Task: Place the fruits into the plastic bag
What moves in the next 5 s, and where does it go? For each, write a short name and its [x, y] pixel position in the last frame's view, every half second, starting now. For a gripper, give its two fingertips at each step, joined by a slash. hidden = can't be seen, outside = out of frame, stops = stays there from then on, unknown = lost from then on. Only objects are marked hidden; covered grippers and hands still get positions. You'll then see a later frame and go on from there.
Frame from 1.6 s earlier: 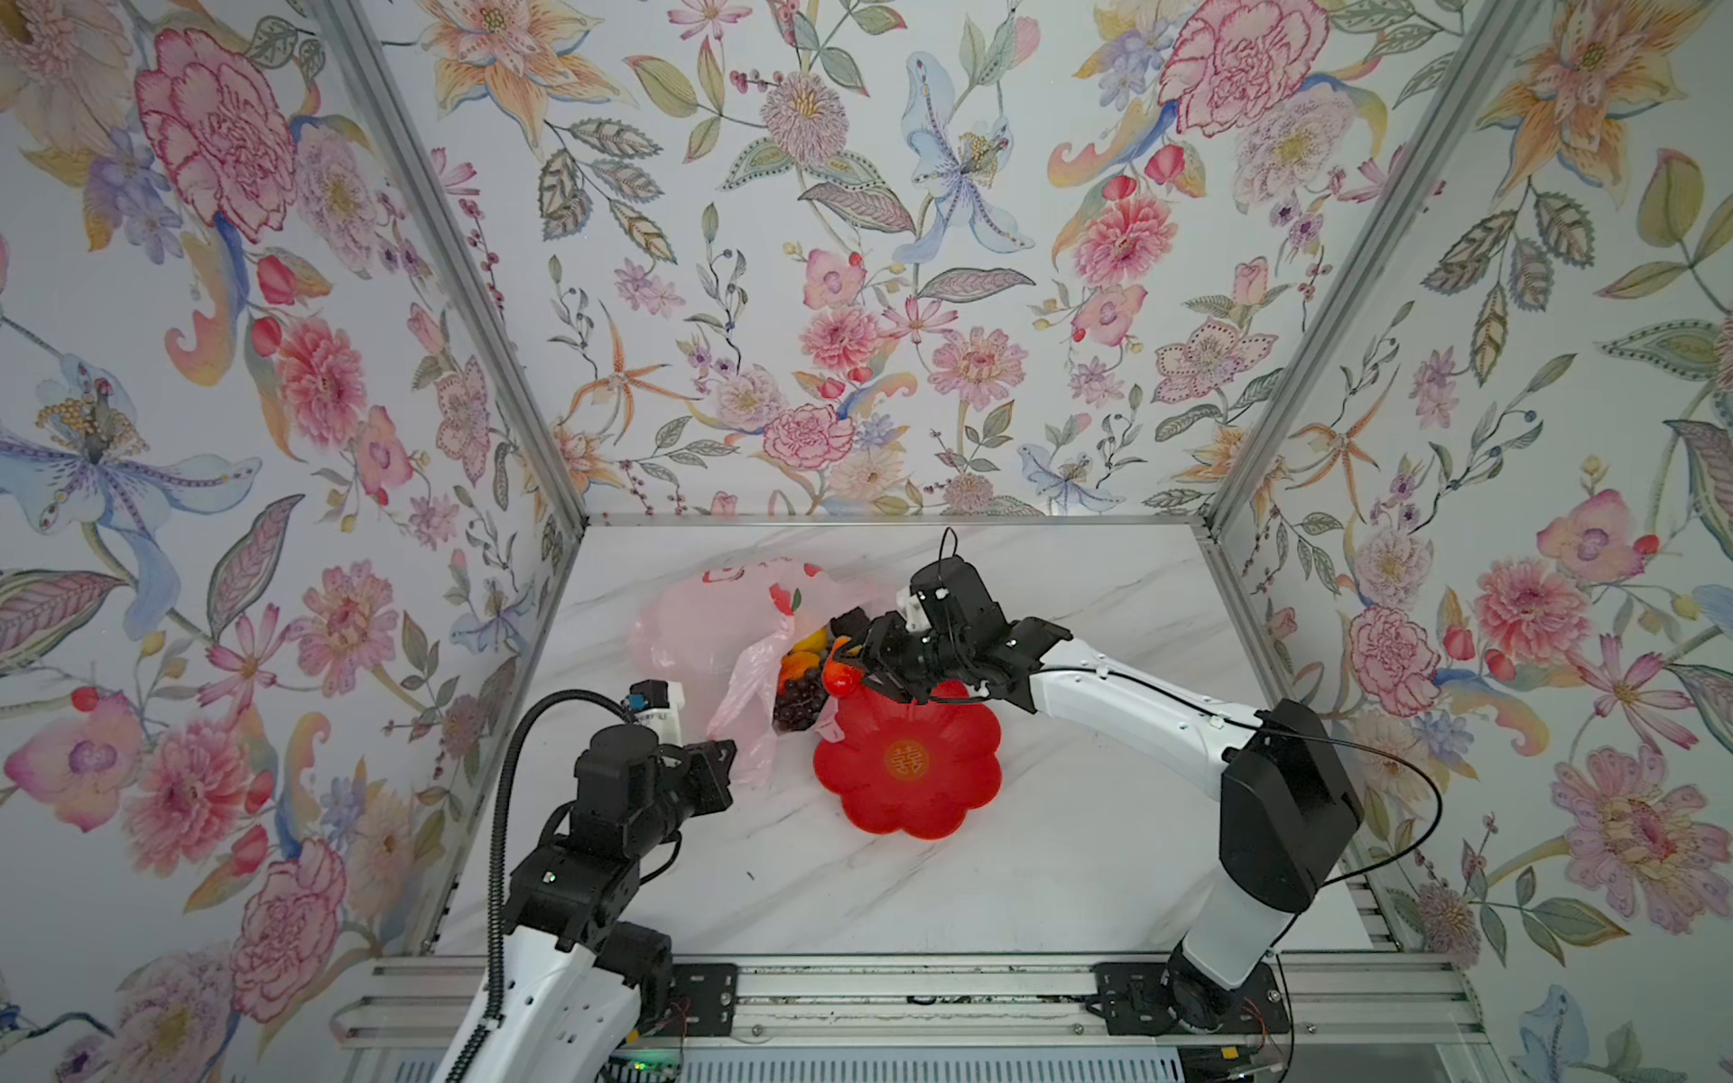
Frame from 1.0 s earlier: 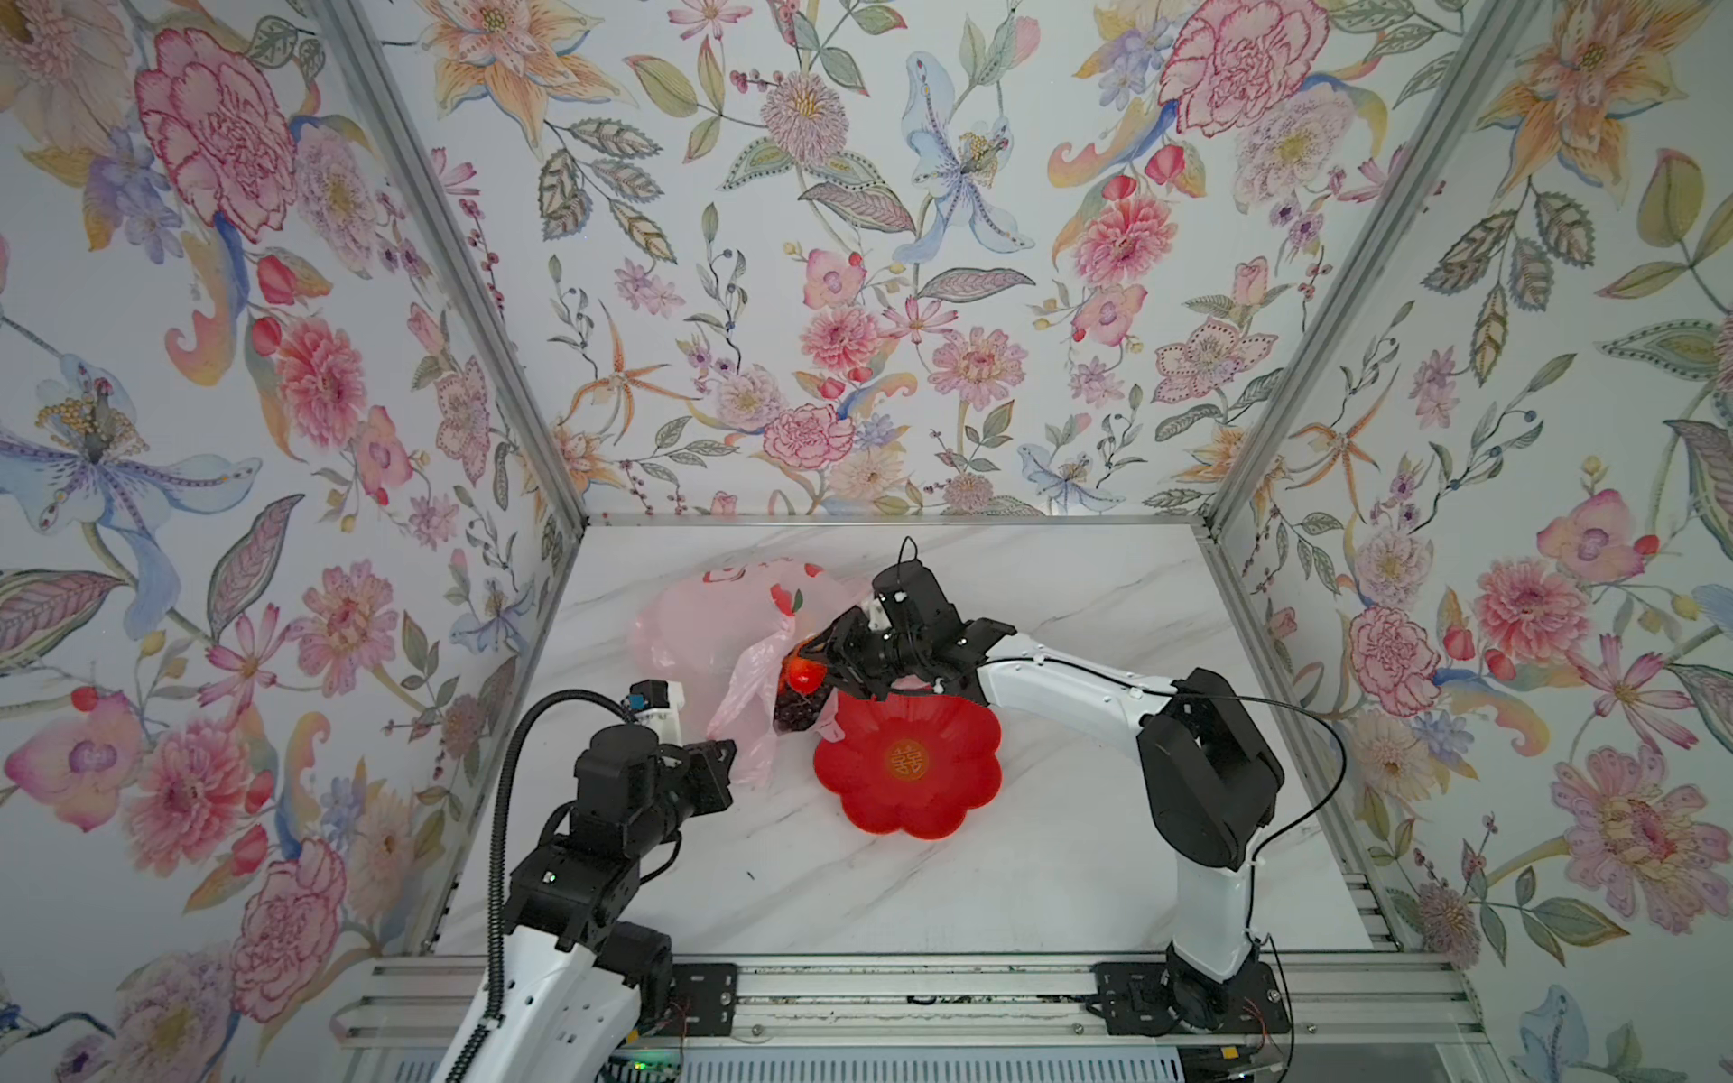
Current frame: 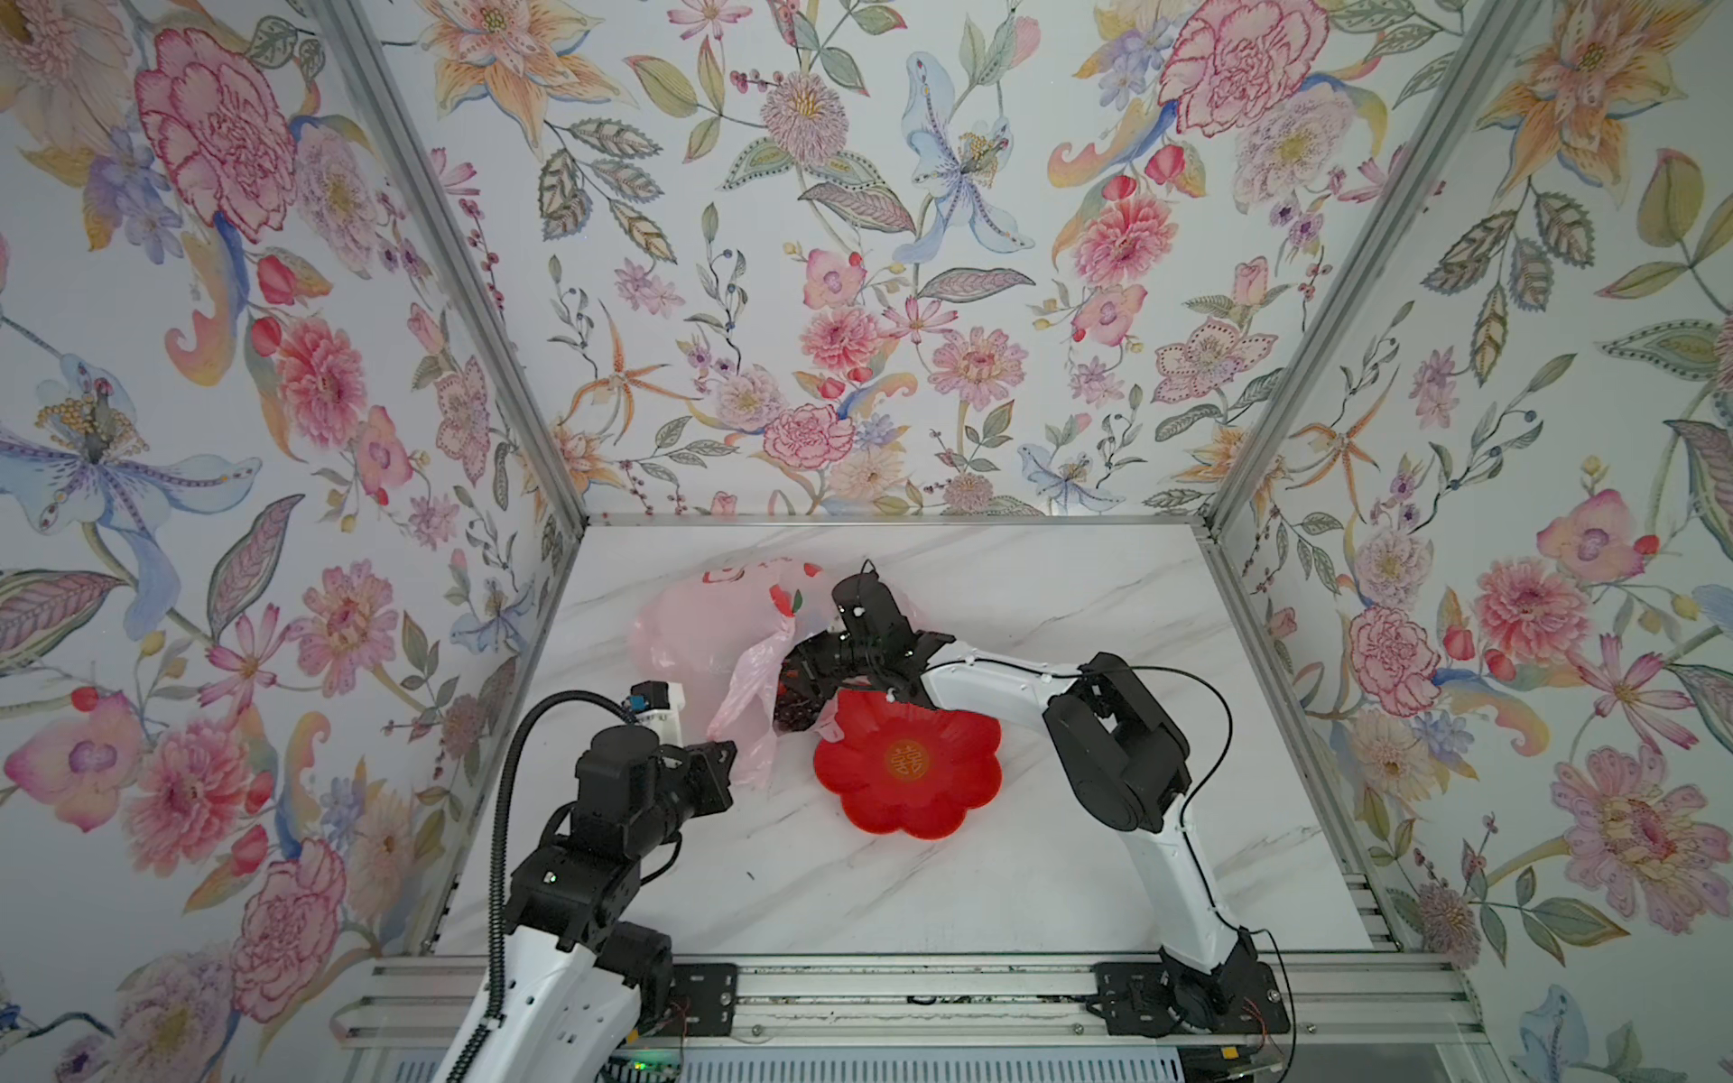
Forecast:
robot's right gripper: [756, 648]/[769, 671] [726, 652]/[739, 676] [714, 658]/[732, 690] [707, 648]/[735, 700] [707, 652]/[737, 703] [719, 650]/[758, 696] [757, 674]/[812, 705] [805, 705]/[871, 721] [875, 682]/[948, 687] [921, 688]/[990, 701] [895, 669]/[955, 692]

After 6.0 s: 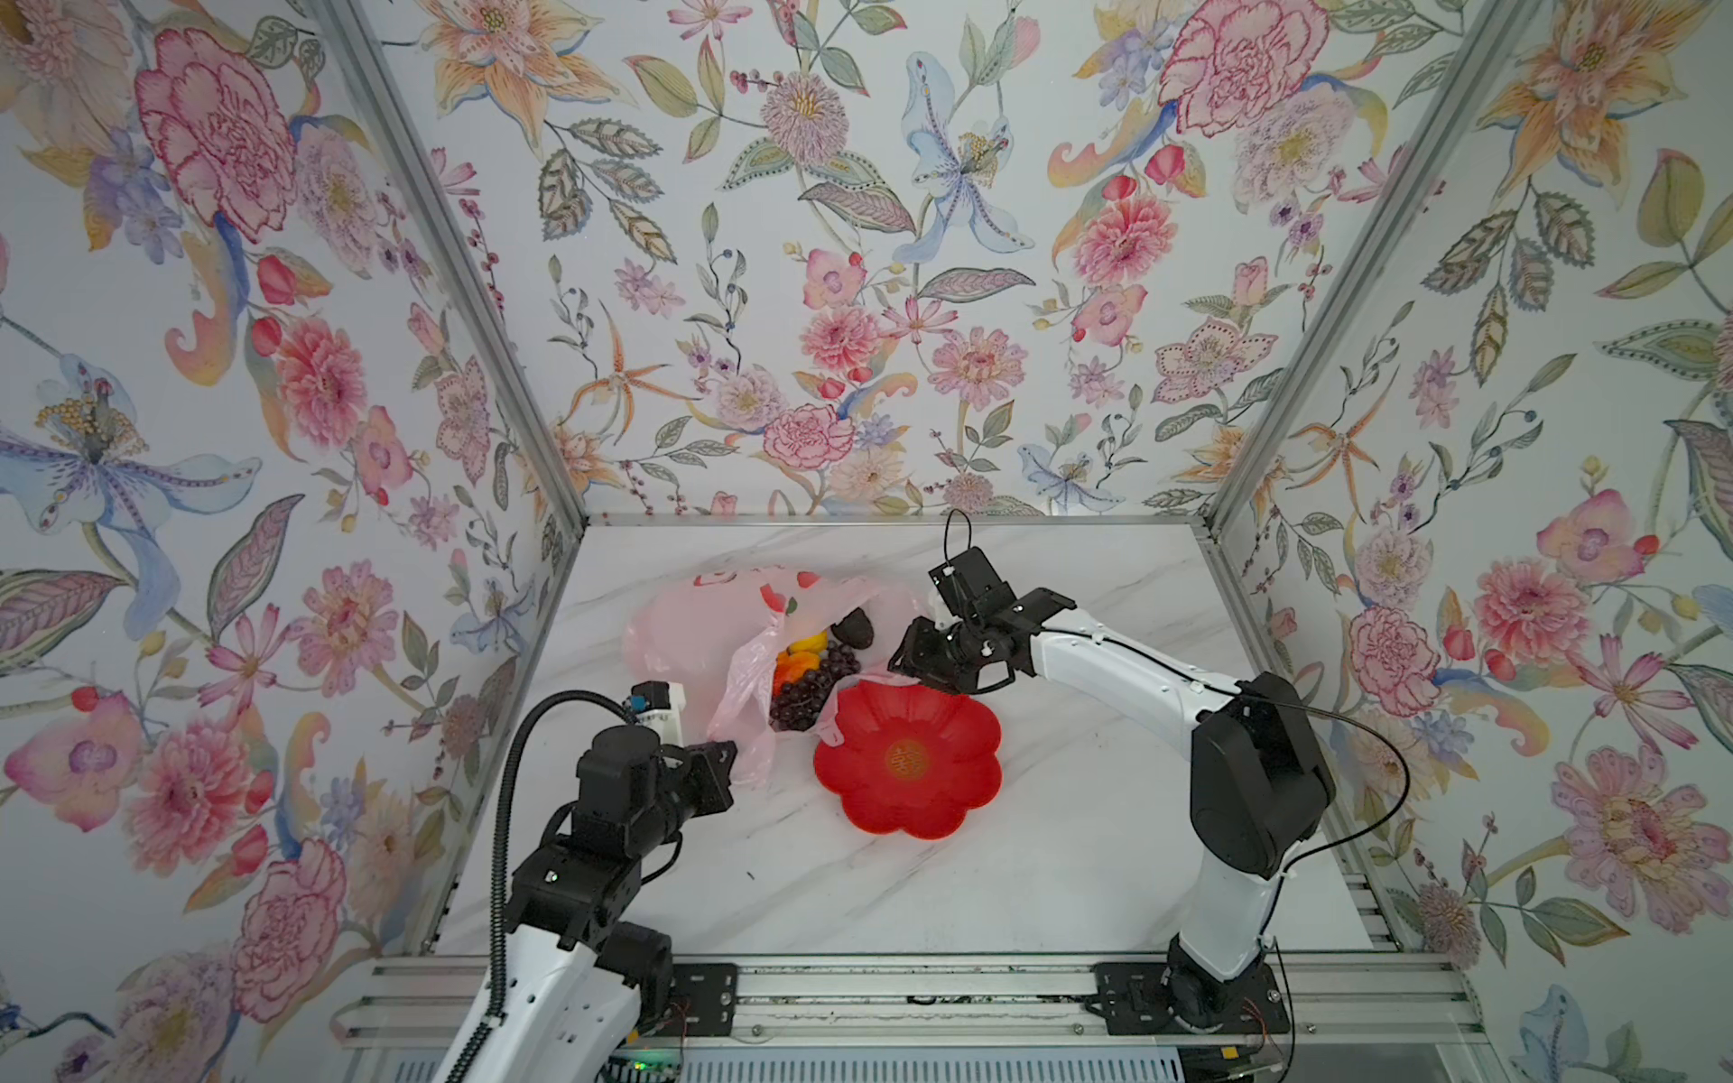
pink plastic bag: [753, 650] [753, 650] [754, 648] [767, 628] [798, 589] [844, 550] [881, 524] [864, 531] [835, 593] [827, 624] [829, 623]
dark purple grapes: [810, 690] [810, 690] [809, 690] [811, 672] [818, 644] hidden hidden hidden hidden hidden hidden
yellow fruit: [802, 653] [802, 653] [802, 648] [811, 629] [826, 609] hidden hidden hidden hidden hidden hidden
dark avocado: [850, 628] [850, 628] [847, 625] [837, 607] [829, 588] hidden hidden hidden hidden hidden [869, 617]
robot's left gripper: [733, 747]/[734, 747] [733, 748]/[735, 747] [733, 748]/[735, 747] [722, 706]/[724, 706] [711, 569]/[713, 569] [728, 487]/[730, 486] [763, 445]/[765, 445] [849, 412]/[851, 411] [856, 511]/[858, 511] [839, 528]/[853, 526] [829, 532]/[860, 530]
robot's right gripper: [889, 666]/[914, 678] [895, 669]/[908, 675] [900, 670]/[901, 670] [870, 568]/[871, 569] [889, 504]/[890, 505] [928, 465]/[930, 466] [953, 407]/[954, 408] [912, 398]/[913, 399] [833, 489]/[835, 490] [821, 503]/[843, 513] [812, 500]/[861, 520]

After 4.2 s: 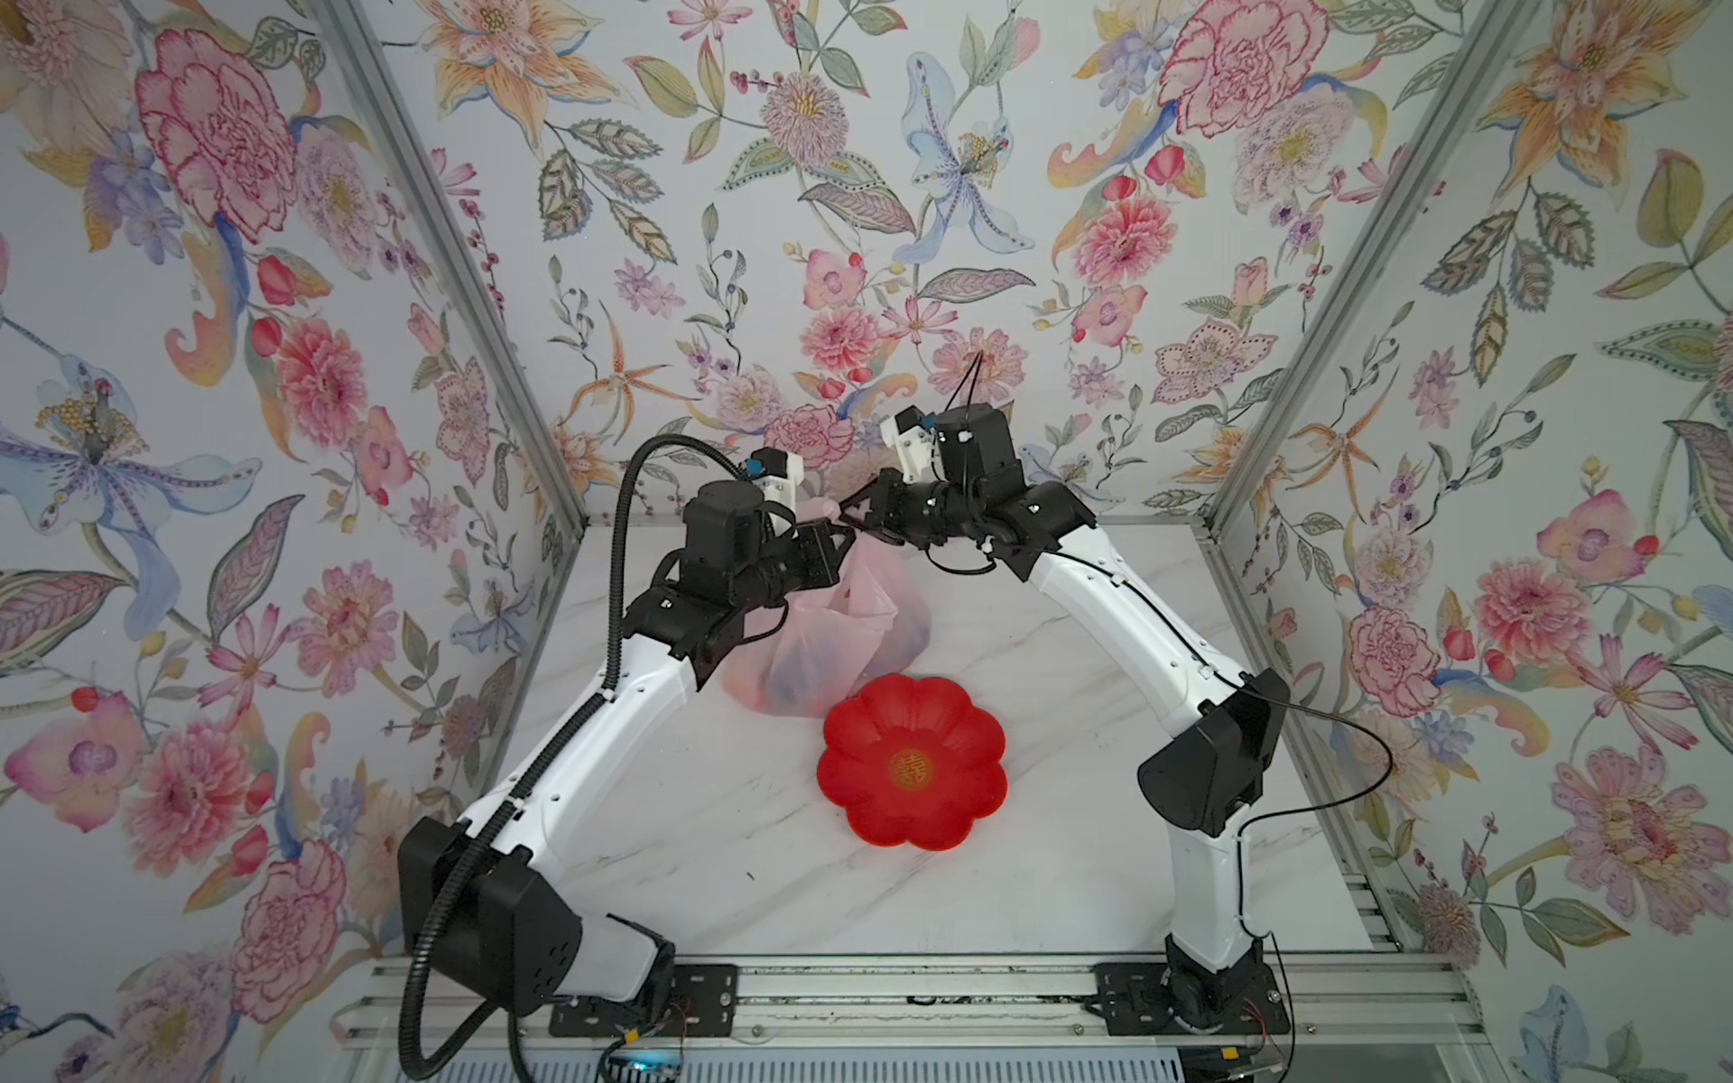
robot's left gripper: [851, 531]/[853, 531] [833, 531]/[858, 528] [819, 537]/[856, 534] [794, 548]/[850, 548] [765, 550]/[832, 553] [723, 556]/[797, 561] [675, 584]/[757, 584] [628, 611]/[718, 603] [551, 682]/[645, 659] [545, 715]/[634, 687] [534, 730]/[617, 695]
robot's right gripper: [833, 512]/[837, 513] [821, 503]/[848, 514] [817, 507]/[870, 526] [846, 532]/[909, 548] [879, 552]/[949, 564] [949, 586]/[1028, 596] [1051, 592]/[1144, 605] [1242, 640]/[1351, 673] [1137, 670]/[1229, 671] [1124, 686]/[1208, 683] [1125, 692]/[1203, 689]

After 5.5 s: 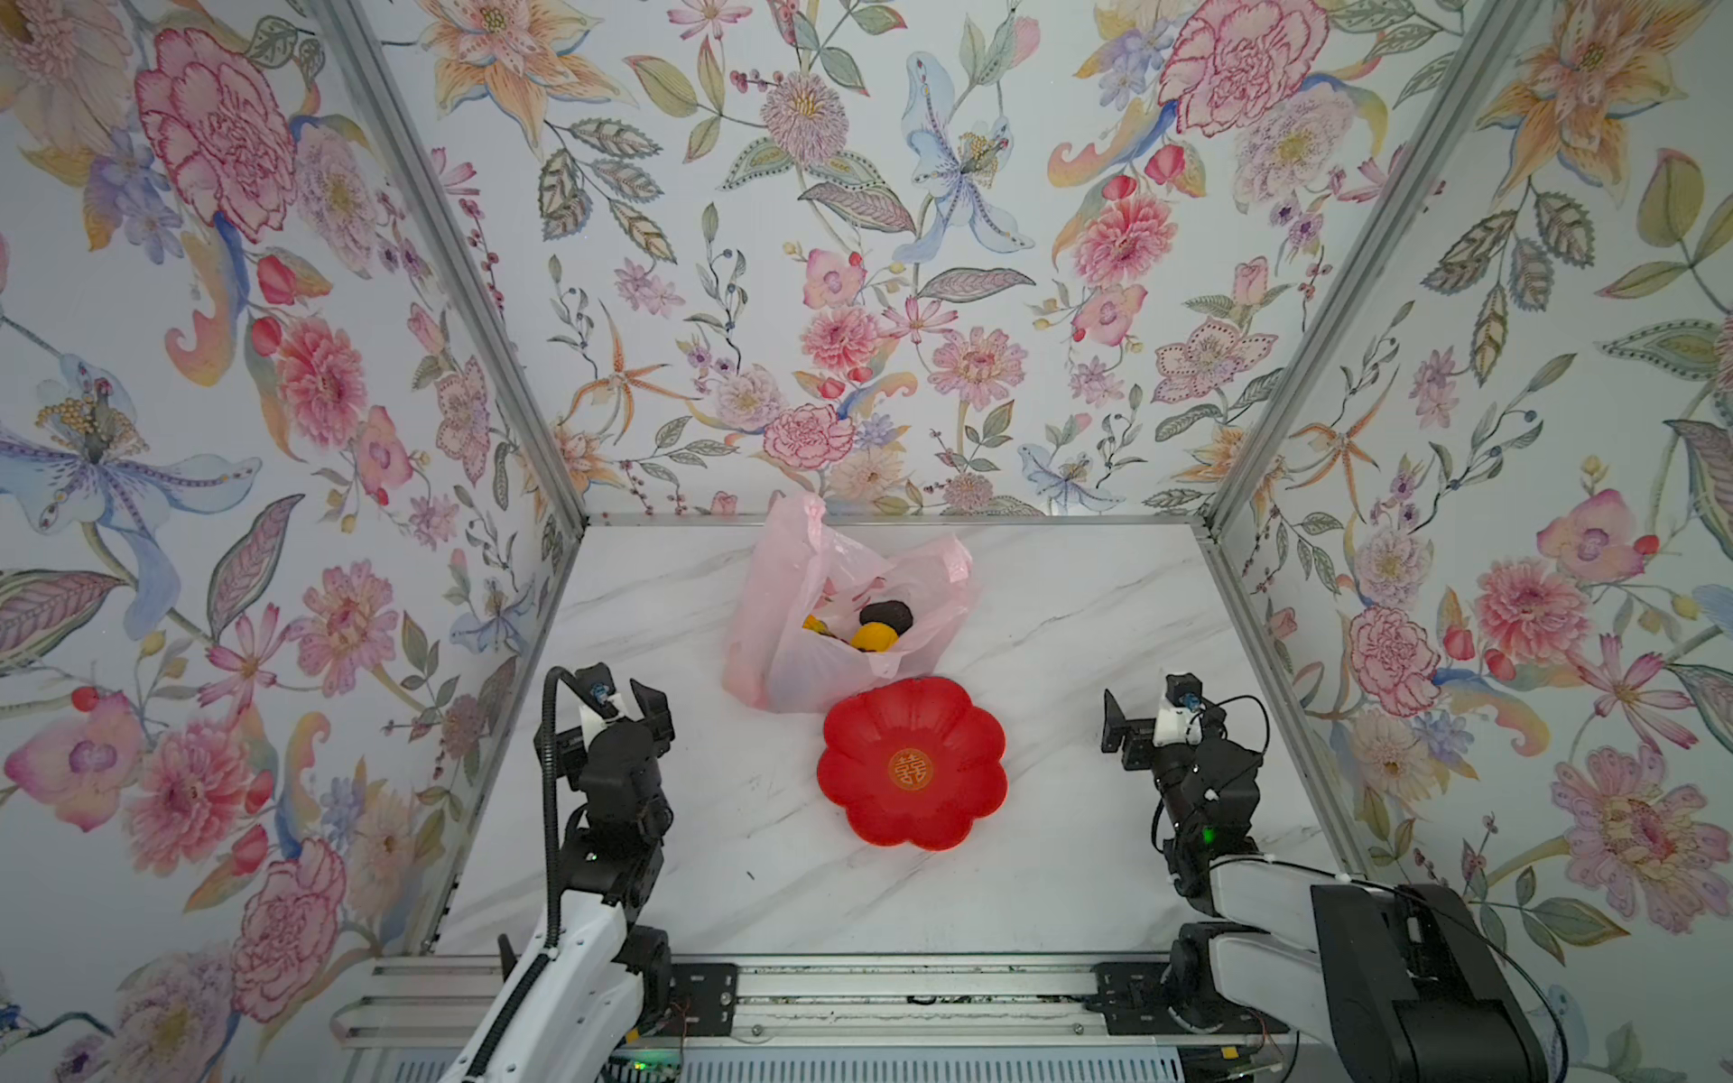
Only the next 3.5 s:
robot's left gripper: [549, 712]/[630, 684] [575, 693]/[652, 673] [603, 681]/[675, 668] [616, 657]/[687, 650] stops
robot's right gripper: [1108, 694]/[1179, 689] [1101, 685]/[1171, 679] [1098, 682]/[1166, 676] [1094, 678]/[1160, 671] [1093, 677]/[1159, 670] [1097, 692]/[1164, 685] [1099, 652]/[1165, 648] [1097, 664]/[1162, 661]

